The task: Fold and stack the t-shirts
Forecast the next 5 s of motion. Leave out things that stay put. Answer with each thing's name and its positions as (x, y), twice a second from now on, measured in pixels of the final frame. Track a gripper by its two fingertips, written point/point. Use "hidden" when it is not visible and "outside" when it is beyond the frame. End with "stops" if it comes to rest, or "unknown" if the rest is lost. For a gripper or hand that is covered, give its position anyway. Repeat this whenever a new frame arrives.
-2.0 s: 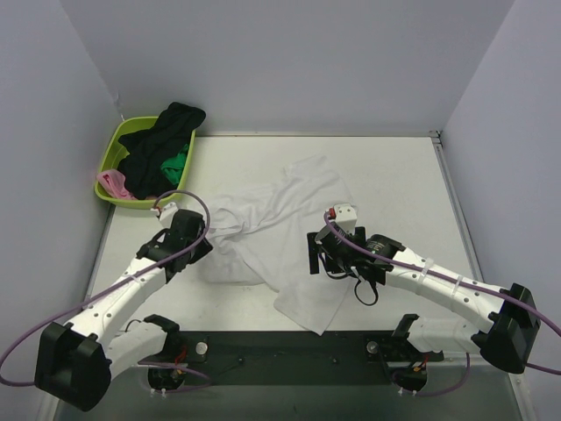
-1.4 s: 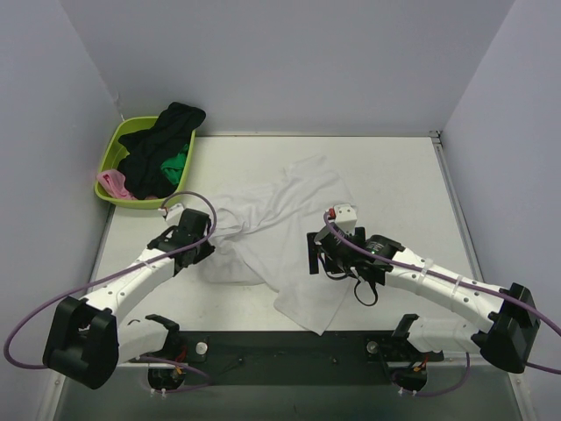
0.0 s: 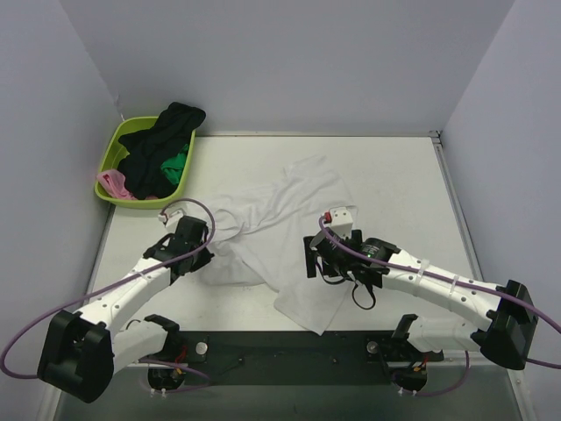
left gripper: (214, 254)/(212, 257) (210, 232)/(209, 235) (209, 238)/(208, 243) (209, 254)/(206, 259) (208, 271)/(205, 275) (209, 267)/(207, 271) (213, 248)/(210, 253) (216, 249)/(213, 253) (215, 256)/(213, 261) (215, 262)/(212, 267) (217, 262)/(213, 269)
right gripper: (311, 277)/(344, 277) (318, 308)/(344, 308) (308, 332)/(328, 333) (316, 327)/(327, 328) (327, 318)/(332, 320) (336, 311)/(341, 312) (342, 306)/(346, 308) (343, 306)/(348, 307) (341, 306)/(346, 308) stops

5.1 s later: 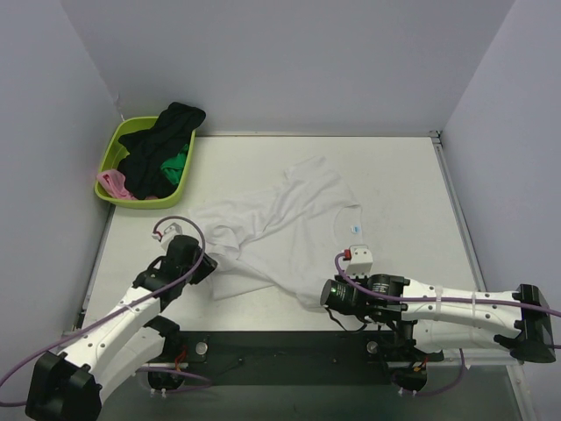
white t-shirt: (288, 238) (288, 238) (288, 238) (288, 238) (288, 238) (288, 238) (288, 237) (281, 228) (300, 209) (320, 202) (301, 206)
left gripper: (217, 262)/(213, 269) (218, 270)/(215, 275) (217, 271)/(213, 276) (218, 265)/(214, 270) (219, 264)/(216, 269) (220, 262)/(218, 267) (219, 255)/(217, 258) (205, 216)/(203, 220) (175, 150)/(173, 155) (166, 105)/(165, 110) (189, 95)/(187, 100)
right gripper: (337, 308)/(341, 310) (337, 308)/(341, 310) (337, 308)/(341, 310) (336, 308)/(340, 310) (336, 309)/(340, 310) (336, 309)/(341, 311) (337, 310)/(342, 311) (353, 260)/(356, 263) (416, 186)/(418, 191) (463, 142)/(465, 147) (414, 117)/(415, 122)

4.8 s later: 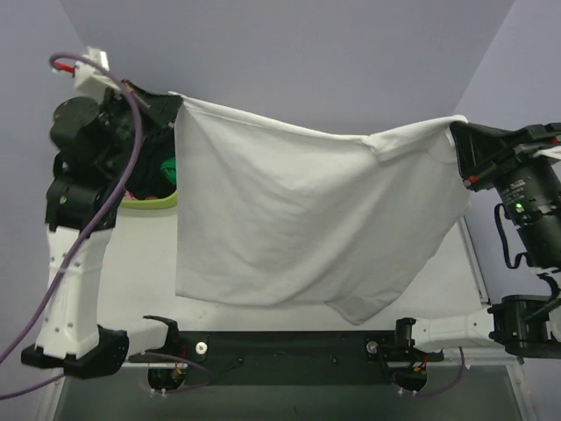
white t-shirt: (307, 212) (289, 193) (298, 112) (288, 148) (289, 172) (290, 195) (291, 210) (294, 219) stops
left gripper: (182, 96)/(181, 101) (203, 93)/(201, 97) (192, 46)/(190, 50) (208, 156)/(206, 159) (206, 197)/(205, 200) (204, 236)/(203, 239) (203, 260)/(198, 266) (210, 251)/(189, 275) (219, 208)/(194, 233) (244, 184)/(220, 206) (261, 166)/(238, 186)
right gripper: (451, 124)/(452, 129) (331, 102)/(333, 107) (383, 50)/(384, 55) (342, 180)/(345, 183) (349, 221)/(352, 224) (357, 259)/(360, 262) (359, 285)/(365, 288) (351, 286)/(371, 291) (328, 239)/(363, 245) (318, 215)/(353, 222) (308, 215)/(344, 224)

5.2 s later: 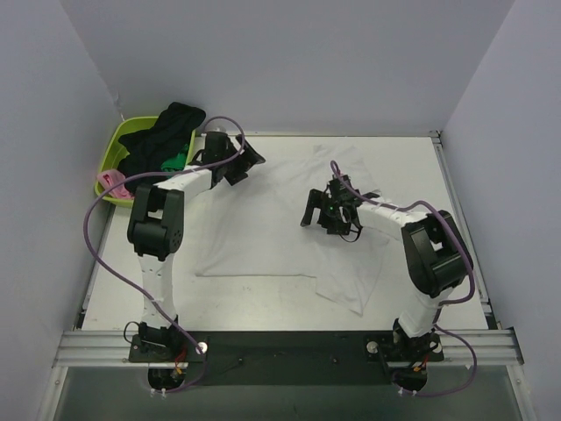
white t-shirt: (297, 221) (297, 223) (299, 229) (300, 232) (301, 232) (302, 232) (307, 226) stops
left gripper: (265, 160)/(243, 180) (257, 160)/(236, 178) (248, 149)/(227, 166) (247, 158)/(223, 175) (250, 192)/(223, 209) (247, 215)/(220, 233) (245, 222)/(218, 240) (237, 206)/(212, 227) (226, 222)/(202, 245) (218, 266)/(193, 288) (220, 263)/(196, 284)
right gripper: (303, 225)/(339, 234) (307, 229)/(342, 239) (310, 241)/(345, 249) (316, 222)/(351, 231) (327, 176)/(359, 189) (321, 178)/(354, 191) (321, 166)/(352, 182) (328, 156)/(360, 171) (329, 172)/(362, 183) (347, 247)/(378, 256) (347, 255)/(377, 263)

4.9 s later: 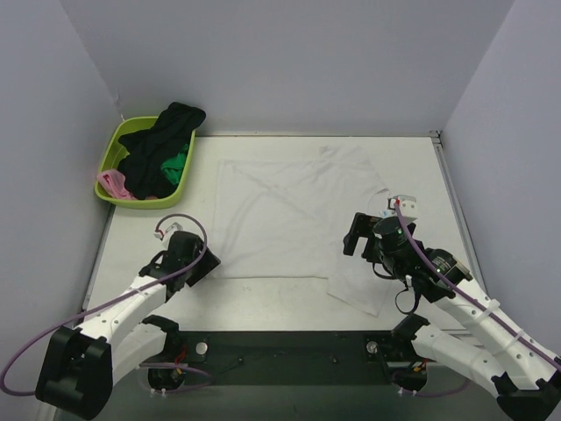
left gripper: (220, 262)/(196, 283) (217, 269)/(195, 289) (217, 265)/(204, 277) (212, 273)/(209, 278) (212, 275)/(209, 280) (214, 272)/(211, 277) (218, 268)/(215, 272) stops
right gripper: (347, 254)/(377, 263) (345, 256)/(374, 265) (345, 260)/(375, 267) (343, 268)/(373, 276) (351, 299)/(381, 310) (356, 302)/(383, 316) (359, 301)/(382, 317) (359, 291)/(377, 304) (360, 300)/(375, 311) (362, 307)/(372, 315) (365, 309)/(371, 313)

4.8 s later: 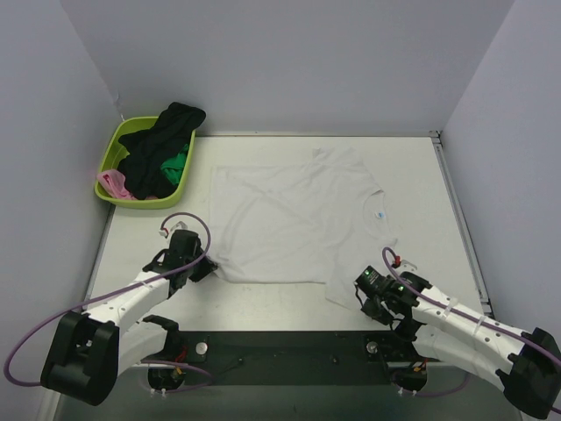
white t-shirt: (305, 226) (304, 226) (302, 219) (301, 212) (301, 210) (300, 208) (299, 207) (298, 205) stops
left gripper: (217, 266)/(215, 269) (211, 270)/(209, 273) (205, 256)/(203, 260) (205, 243)/(203, 247) (208, 225)/(207, 228) (209, 222)/(208, 226) (209, 223)/(208, 228) (209, 219)/(206, 225) (210, 215)/(207, 222) (211, 211)/(209, 218) (218, 204)/(192, 229)
right gripper: (365, 310)/(371, 316) (365, 305)/(370, 308) (369, 280)/(372, 284) (383, 265)/(387, 269) (374, 246)/(377, 249) (368, 219)/(372, 221) (358, 206)/(362, 208) (353, 195)/(357, 197) (351, 190)/(355, 193) (351, 189)/(357, 194) (340, 184)/(374, 199)

